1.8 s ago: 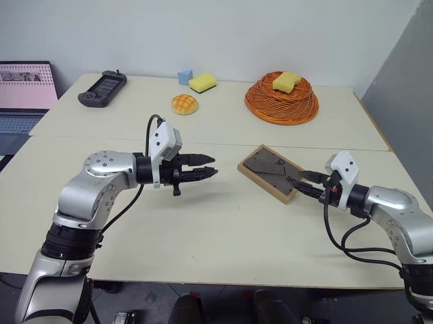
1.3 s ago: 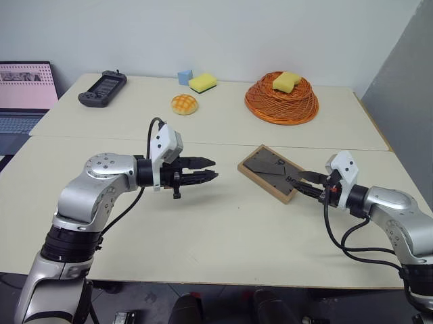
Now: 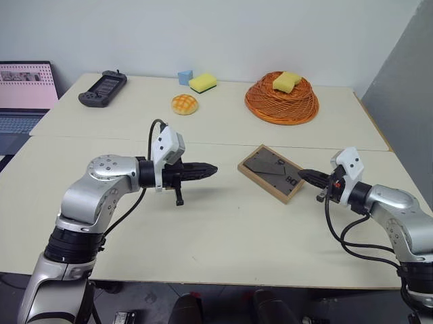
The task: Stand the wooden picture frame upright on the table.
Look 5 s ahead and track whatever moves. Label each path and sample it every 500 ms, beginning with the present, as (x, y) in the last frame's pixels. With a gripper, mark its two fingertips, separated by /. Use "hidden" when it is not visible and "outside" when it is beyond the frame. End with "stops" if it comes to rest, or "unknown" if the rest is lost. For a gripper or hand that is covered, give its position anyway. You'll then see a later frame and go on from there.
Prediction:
wooden picture frame: (273, 173) (273, 173) (273, 173) (269, 174) (264, 178) (256, 184) (254, 185) stops
left gripper: (217, 168)/(218, 169) (232, 188)/(233, 189) (241, 179)/(242, 180) (238, 181)/(239, 183) (233, 177)/(234, 178) (228, 170)/(229, 171) (225, 172)/(225, 174) (221, 175)/(222, 176) (220, 179)/(221, 180) (220, 189)/(221, 189) (222, 200)/(223, 199)
right gripper: (298, 172)/(298, 173) (294, 163)/(293, 164) (305, 156)/(304, 157) (296, 162)/(296, 164) (288, 171)/(287, 172) (278, 180)/(277, 181) (277, 186)/(276, 187) (276, 192)/(275, 193) (277, 194)/(276, 195) (282, 193)/(281, 195) (286, 192)/(286, 194)

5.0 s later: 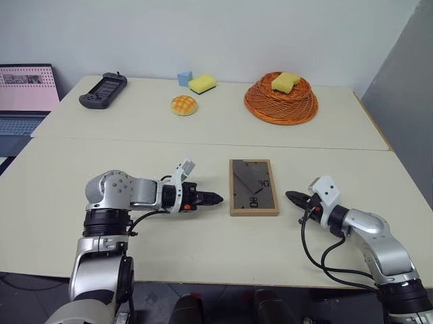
wooden picture frame: (253, 187) (253, 187) (253, 187) (250, 187) (242, 185) (243, 185) (246, 182) (245, 180) (233, 126) (241, 126) (249, 126)
left gripper: (222, 200)/(223, 199) (229, 200)/(231, 199) (226, 203)/(234, 196) (224, 205)/(238, 193) (227, 203)/(240, 190) (230, 201)/(237, 194) (232, 197)/(236, 193) (231, 194)/(235, 191) (216, 150)/(221, 147) (218, 146)/(223, 148) (220, 142)/(226, 150)
right gripper: (286, 192)/(286, 194) (287, 194)/(286, 196) (282, 193)/(281, 194) (274, 191)/(274, 193) (266, 193)/(265, 194) (267, 193)/(266, 194) (269, 192)/(269, 194) (270, 193)/(269, 194) (286, 190)/(285, 191) (274, 161)/(273, 164) (263, 132)/(260, 138)

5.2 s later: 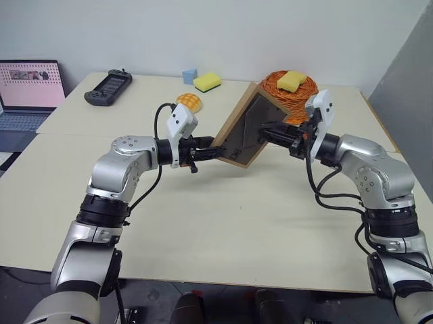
wooden picture frame: (250, 126) (247, 123) (247, 119) (249, 118) (249, 120) (253, 128) (256, 136) (259, 143) (255, 147) (258, 154) (260, 152)
left gripper: (221, 141)/(227, 150) (218, 139)/(224, 148) (219, 138)/(225, 146) (220, 137)/(226, 144) (221, 138)/(227, 145) (226, 148)/(231, 151) (231, 157)/(236, 158) (234, 165)/(239, 163) (230, 167)/(235, 165) (231, 173)/(237, 170) (232, 171)/(237, 169)
right gripper: (262, 124)/(258, 132) (261, 115)/(252, 125) (262, 117)/(249, 126) (267, 128)/(256, 138) (276, 140)/(267, 152) (281, 128)/(270, 147) (285, 117)/(274, 142) (286, 110)/(276, 142) (284, 117)/(274, 143) (280, 122)/(276, 149) (279, 128)/(277, 146)

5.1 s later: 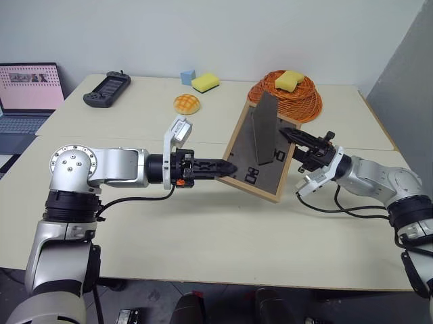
wooden picture frame: (260, 152) (256, 157) (251, 151) (242, 139) (230, 119) (242, 136) (242, 146) (242, 153) (242, 155) stops
left gripper: (232, 171)/(237, 169) (230, 169)/(240, 164) (201, 138)/(215, 141) (174, 108)/(190, 120) (180, 121)/(198, 133) (176, 145)/(193, 159) (178, 134)/(195, 150) (179, 139)/(195, 156) (178, 154)/(193, 173) (176, 156)/(190, 175) (173, 157)/(188, 178)
right gripper: (279, 130)/(277, 145) (275, 137)/(274, 148) (272, 135)/(269, 148) (263, 133)/(258, 146) (243, 140)/(236, 149) (248, 155)/(241, 161) (247, 164)/(239, 170) (247, 171)/(239, 177) (247, 173)/(238, 180) (247, 176)/(236, 185) (246, 178)/(234, 190)

